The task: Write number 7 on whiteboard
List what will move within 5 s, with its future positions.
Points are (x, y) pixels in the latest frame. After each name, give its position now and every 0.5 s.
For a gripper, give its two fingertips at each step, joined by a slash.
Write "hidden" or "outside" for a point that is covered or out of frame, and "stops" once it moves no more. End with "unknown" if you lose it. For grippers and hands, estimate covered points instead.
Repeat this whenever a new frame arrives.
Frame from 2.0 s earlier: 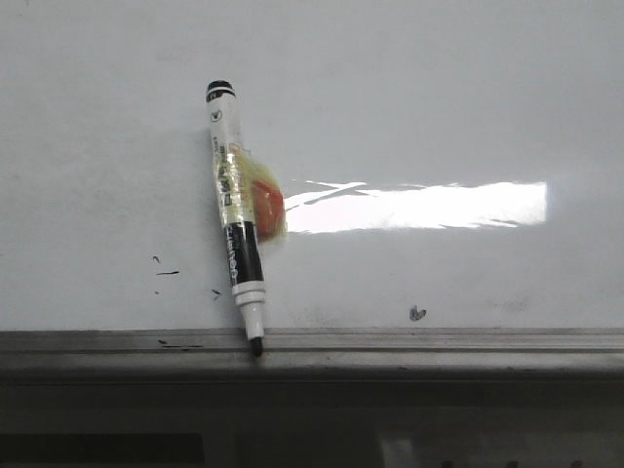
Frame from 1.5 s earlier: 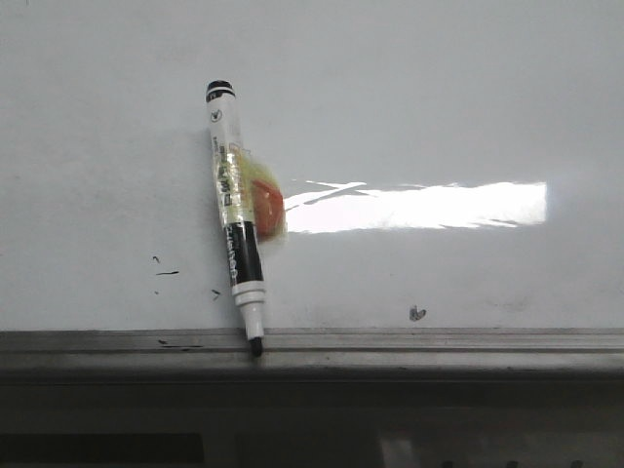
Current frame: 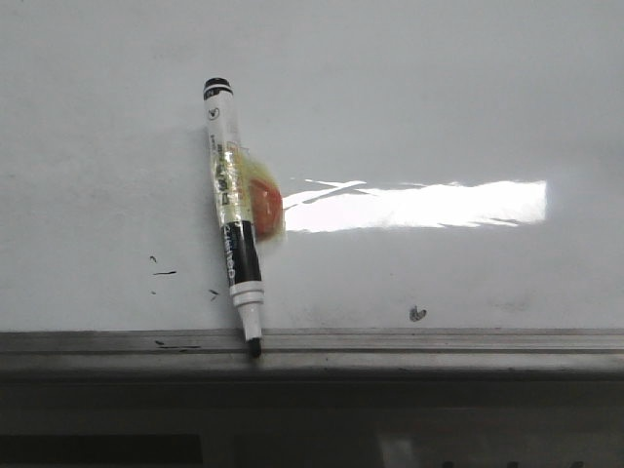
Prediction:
black and white marker with taped red magnet: (238, 216) (238, 216) (238, 216) (238, 216) (238, 216) (238, 216) (239, 216) (232, 216) (209, 182) (188, 51) (207, 37)
left gripper: outside outside (166, 227)/(95, 270) (212, 223)/(138, 270) (246, 218)/(169, 269) (251, 209)/(174, 266) (272, 219)/(199, 274) (272, 261)/(216, 296) (233, 253)/(197, 259) (204, 156)/(179, 136) (222, 183)/(198, 155)

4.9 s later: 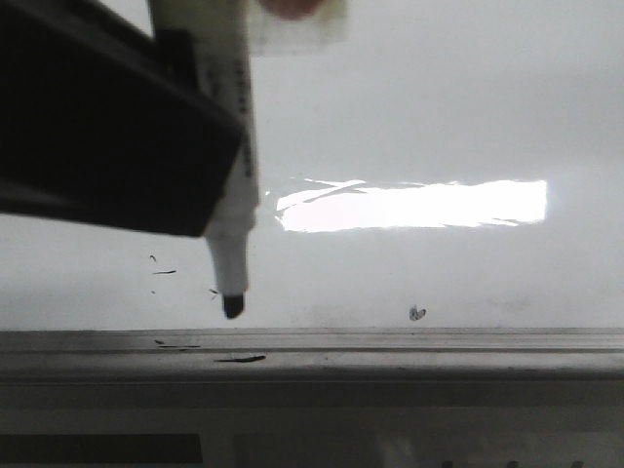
black and white marker with taped red magnet: (207, 39) (207, 29) (207, 19) hidden hidden hidden hidden hidden hidden hidden (330, 20)
left gripper: (222, 183)/(195, 156) (221, 183)/(209, 152) (220, 182)/(223, 148) outside outside outside outside outside outside outside outside

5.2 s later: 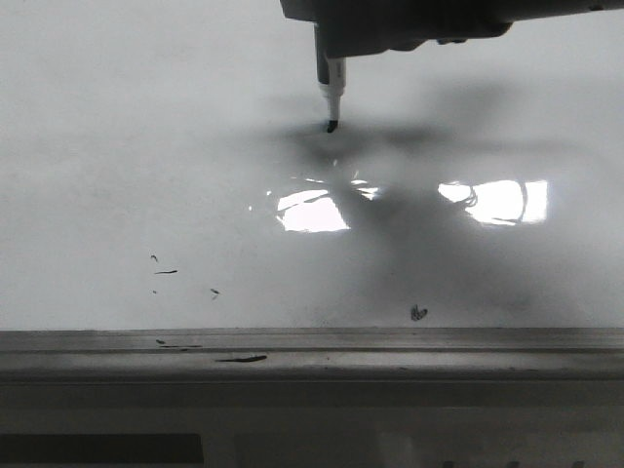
black and white marker with taped red magnet: (330, 20) (392, 2) (409, 1) (427, 0) hidden (379, 0) hidden hidden hidden (281, 0) (270, 0)
left gripper: outside outside outside outside outside (175, 72)/(129, 86) (318, 76)/(242, 84) (366, 111)/(280, 116) (376, 104)/(290, 113) (403, 48)/(312, 58) (406, 7)/(321, 9)
right gripper: (327, 39)/(287, 5) (409, 15)/(357, 0) outside outside outside outside outside outside outside outside outside

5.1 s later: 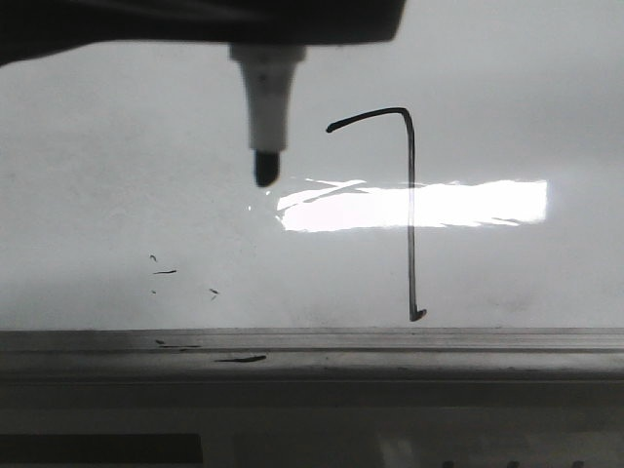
black and white marker with taped red magnet: (267, 0) (272, 11) (278, 23) (258, 59) (199, 99) (135, 90) (223, 121) (227, 123) (241, 120) stops
left gripper: (405, 0)/(322, 0) (392, 51)/(318, 51) (379, 103)/(314, 101) (335, 153)/(285, 155) (253, 177)/(221, 185) (187, 163)/(159, 171) (269, 189)/(240, 198) (272, 191)/(242, 199) (276, 175)/(245, 184) (297, 157)/(245, 175) (316, 148)/(243, 175)

